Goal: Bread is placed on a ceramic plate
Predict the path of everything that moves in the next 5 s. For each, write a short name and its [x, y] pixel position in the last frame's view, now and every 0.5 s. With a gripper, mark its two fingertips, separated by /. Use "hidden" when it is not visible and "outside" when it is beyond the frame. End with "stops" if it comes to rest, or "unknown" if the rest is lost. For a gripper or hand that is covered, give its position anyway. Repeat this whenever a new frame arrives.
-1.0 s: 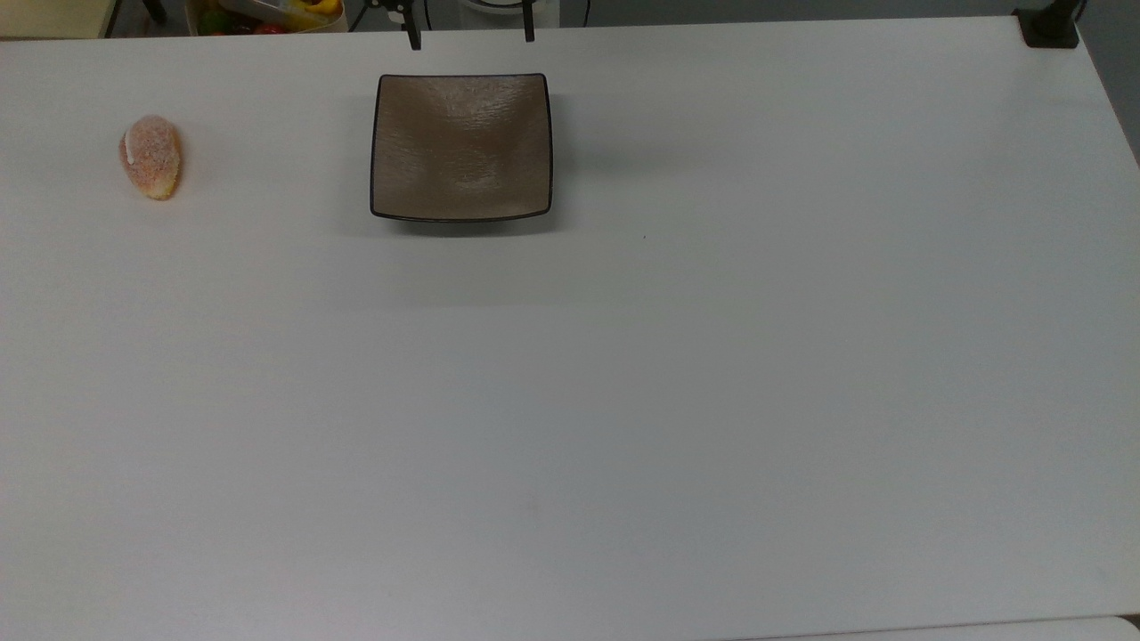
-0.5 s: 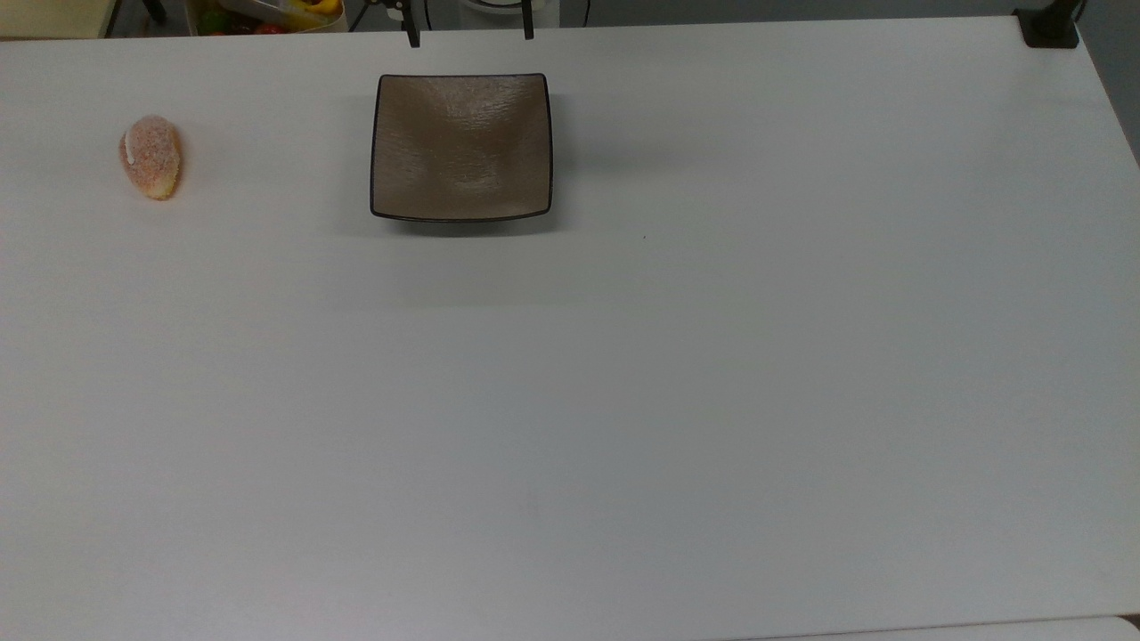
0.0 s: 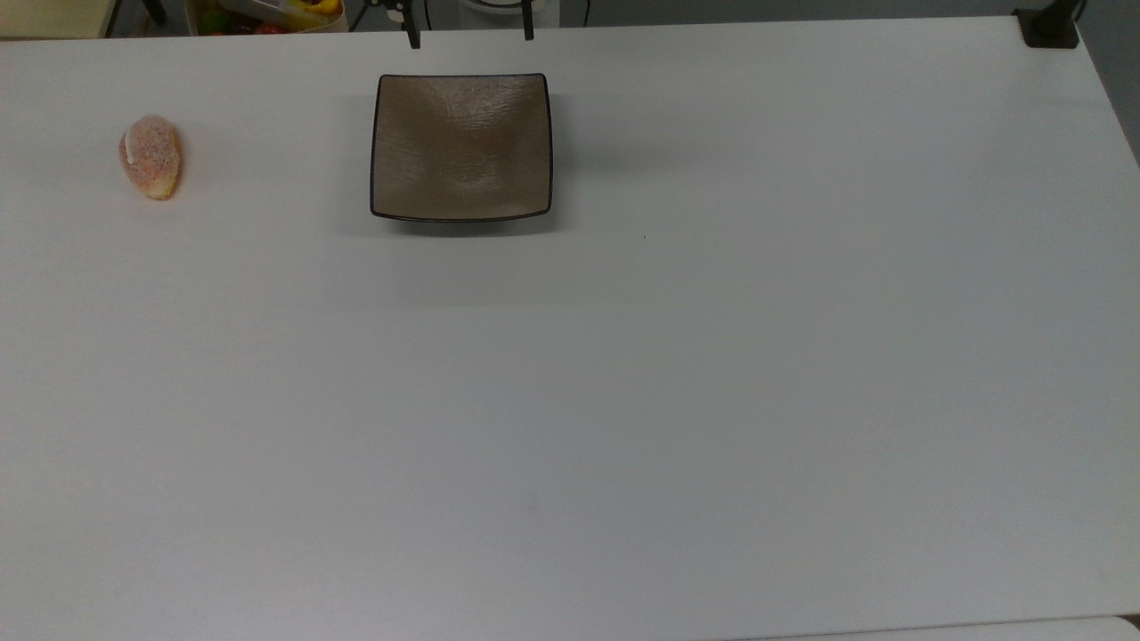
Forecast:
black two-finger gripper: [415, 46]/[529, 39] [394, 45]/[502, 23] [315, 36]/[424, 12] [186, 29]/[294, 17] [105, 55]/[207, 50] [94, 99]/[187, 94] [102, 135]/[189, 131] [105, 148]/[189, 144] [110, 157]/[185, 153] [131, 153]/[166, 151] [139, 130]/[173, 127]

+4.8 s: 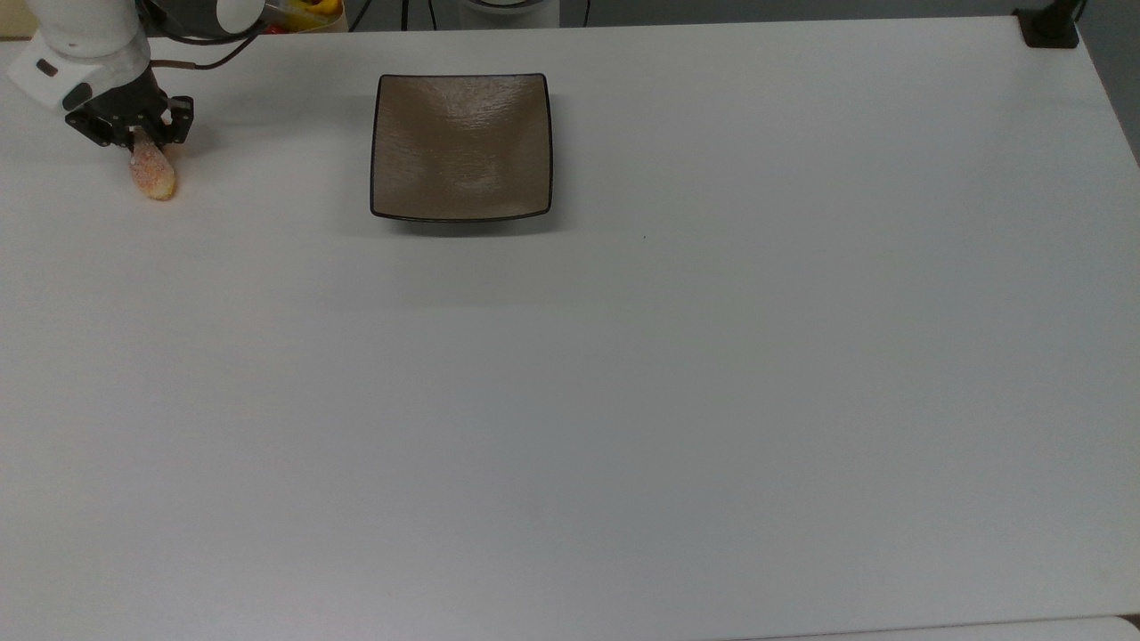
oval bread roll: [151, 158] [172, 106] [223, 62] [348, 52] [416, 85] [439, 131] [445, 151] stops
black two-finger gripper: [132, 153]/[166, 151] [150, 97]/[184, 92] [200, 52]/[234, 44] [325, 44]/[358, 34] [395, 77]/[426, 66] [422, 124]/[451, 115] [429, 145]/[460, 135] [415, 152]/[486, 141] [415, 115]/[506, 106] [427, 32]/[532, 24] outside

